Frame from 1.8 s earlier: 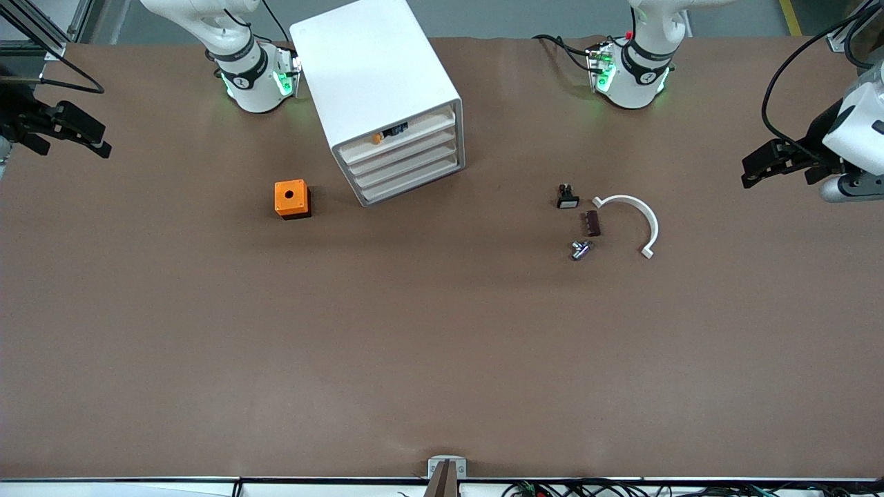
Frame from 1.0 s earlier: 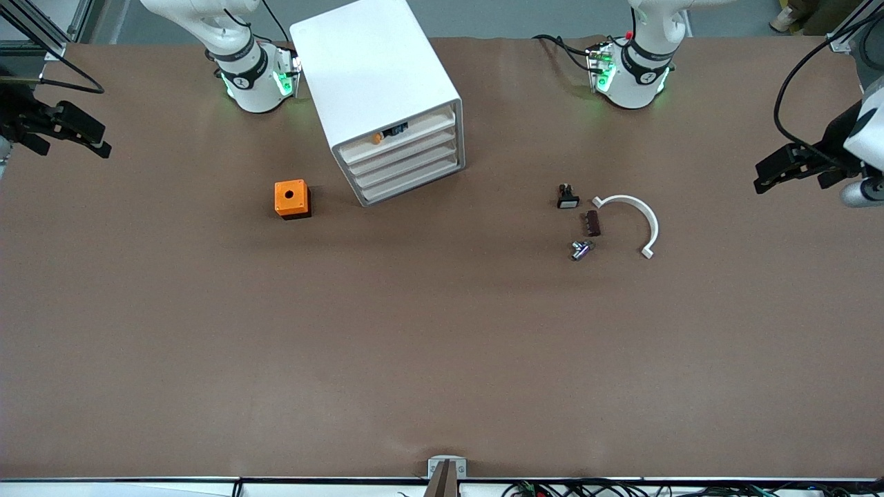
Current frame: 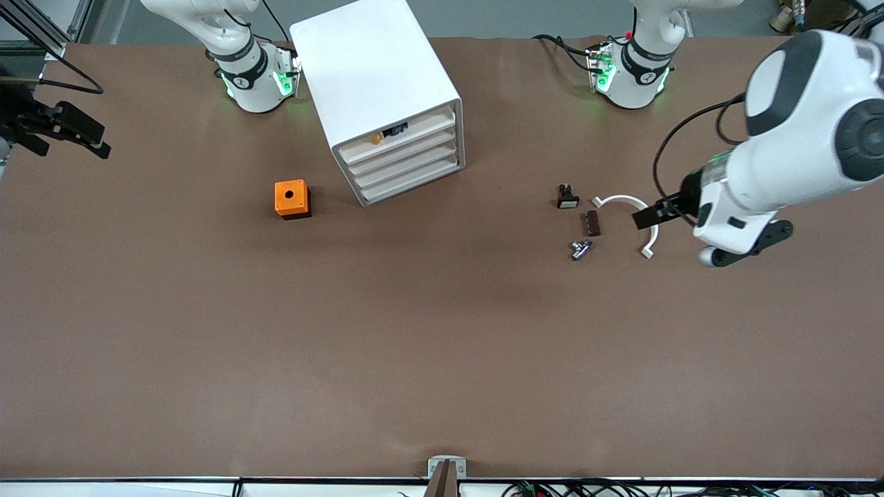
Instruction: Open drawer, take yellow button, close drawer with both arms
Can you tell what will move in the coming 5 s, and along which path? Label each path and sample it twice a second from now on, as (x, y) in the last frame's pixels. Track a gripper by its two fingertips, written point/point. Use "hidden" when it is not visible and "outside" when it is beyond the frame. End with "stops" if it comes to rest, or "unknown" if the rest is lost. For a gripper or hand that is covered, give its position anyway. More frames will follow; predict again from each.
yellow push button with black body: (391, 133) (391, 133) (391, 133) (391, 133) (391, 133) (391, 133) (391, 133) (391, 133) (392, 135) (404, 154) (415, 173)
white cabinet drawer: (377, 87) (377, 87) (377, 87) (377, 87) (377, 87) (377, 87) (377, 87) (377, 87) (378, 89) (389, 111) (399, 132)
robot's left gripper: (639, 217)/(684, 197) (581, 221)/(615, 188) (529, 221)/(549, 181) (494, 217)/(503, 177) (466, 202)/(470, 165) (447, 186)/(445, 153) (427, 162)/(422, 141) (419, 149)/(413, 132) (412, 136)/(409, 126) (422, 151)/(420, 147) (438, 182)/(436, 178)
robot's right gripper: (50, 151)/(107, 154) (48, 154)/(105, 156) (44, 154)/(102, 157) (44, 154)/(102, 156) (44, 154)/(102, 156) (43, 154)/(101, 156) (45, 157)/(102, 159) (44, 158)/(102, 160) (44, 158)/(102, 161) (45, 160)/(103, 162) (97, 178)/(153, 181)

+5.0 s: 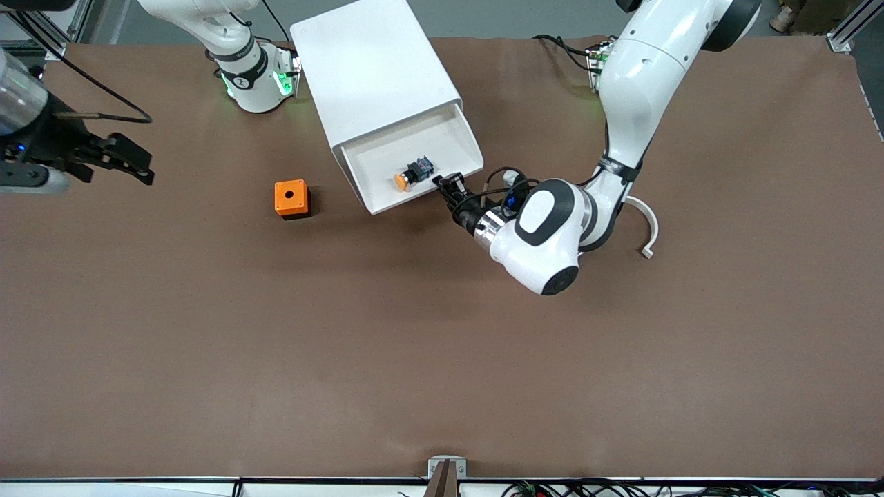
yellow push button with black body: (414, 173) (417, 182) (420, 191) (420, 192) (420, 192) (420, 192) (420, 192) (420, 192) (420, 192) (420, 192) (382, 192)
white cabinet drawer: (399, 131) (403, 140) (407, 149) stops
robot's left gripper: (437, 181)/(436, 176) (447, 203)/(445, 195) (466, 236)/(458, 205) (521, 282)/(517, 244) (565, 307)/(565, 264) (596, 306)/(608, 264) (586, 305)/(612, 271) (566, 292)/(598, 262) (549, 283)/(584, 256) (539, 272)/(573, 247) (508, 263)/(541, 238)
robot's right gripper: (93, 177)/(149, 179) (197, 172)/(247, 186) (276, 155)/(315, 184) (344, 164)/(373, 198) (381, 171)/(406, 205) (397, 175)/(423, 208) (404, 175)/(431, 207) (407, 172)/(434, 203) (410, 175)/(432, 200) (417, 181)/(429, 194) (396, 171)/(409, 185)

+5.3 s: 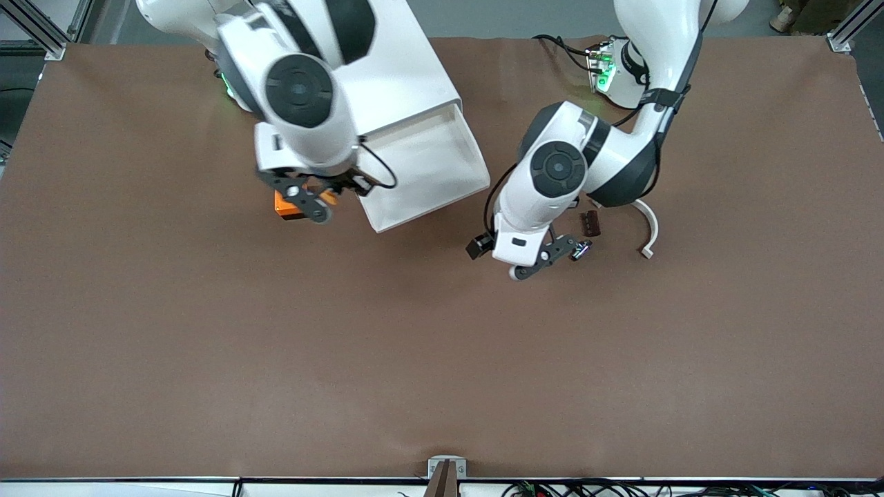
yellow push button with black body: (330, 192) (202, 203) (137, 215) (133, 243) (133, 272) (134, 290) (138, 295) stops
white cabinet drawer: (407, 149) (407, 149) (401, 136) (390, 113) (378, 89) stops
robot's left gripper: (480, 250)/(514, 227) (446, 229)/(482, 212) (422, 204)/(459, 190) (411, 172)/(448, 158) (400, 152)/(436, 139) (397, 147)/(433, 134) (402, 160)/(438, 145) (477, 242)/(515, 221) (563, 277)/(604, 253) (662, 280)/(711, 260) (718, 234)/(775, 221)
robot's right gripper: (335, 170)/(352, 183) (201, 182)/(224, 188) (132, 202)/(153, 204) (95, 234)/(115, 235) (127, 263)/(144, 264) (126, 283)/(143, 284) (132, 287)/(148, 289) (131, 287)/(149, 290) (116, 287)/(153, 293) (101, 280)/(141, 285) (81, 252)/(128, 257)

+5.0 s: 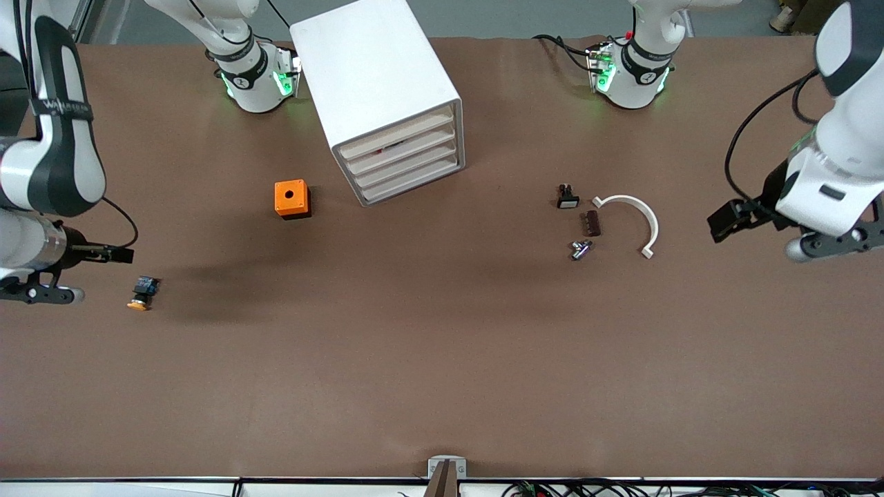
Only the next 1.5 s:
robot's left gripper: (716, 238)/(773, 225) (725, 167)/(782, 156) (729, 153)/(787, 144) (730, 148)/(788, 139)
robot's right gripper: (82, 254)/(129, 259) (80, 216)/(130, 220) (78, 186)/(130, 188) (46, 159)/(103, 162)

